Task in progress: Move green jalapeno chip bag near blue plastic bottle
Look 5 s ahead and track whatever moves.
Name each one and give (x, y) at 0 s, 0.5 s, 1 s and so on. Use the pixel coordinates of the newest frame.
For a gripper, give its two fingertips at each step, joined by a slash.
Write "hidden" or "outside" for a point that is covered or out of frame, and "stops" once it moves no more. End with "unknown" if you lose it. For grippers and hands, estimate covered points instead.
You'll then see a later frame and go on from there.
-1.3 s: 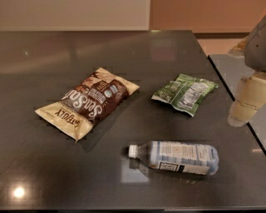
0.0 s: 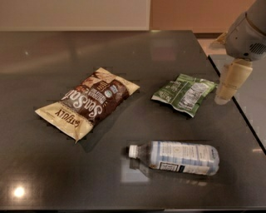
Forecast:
green jalapeno chip bag: (185, 94) (185, 94) (185, 94) (185, 94) (185, 94) (185, 92) (186, 91) (187, 90) (186, 94) (183, 102) (183, 109)
robot gripper: (211, 46)/(220, 102) (203, 51)/(213, 99) (196, 58)/(207, 100) (192, 65)/(201, 103) (189, 71)/(197, 104) (188, 78)/(192, 95) (190, 80)/(192, 90) (191, 80)/(194, 88) (190, 82)/(194, 91) (189, 88)/(193, 99) (190, 94)/(193, 105)

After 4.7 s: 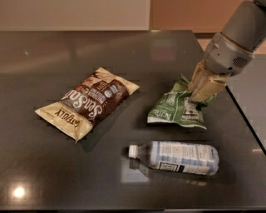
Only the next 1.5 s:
green jalapeno chip bag: (182, 104) (183, 111) (185, 118) (188, 126)
robot gripper: (189, 90)/(192, 101) (190, 97)/(194, 107) (188, 93)/(199, 115) (185, 84)/(208, 125)

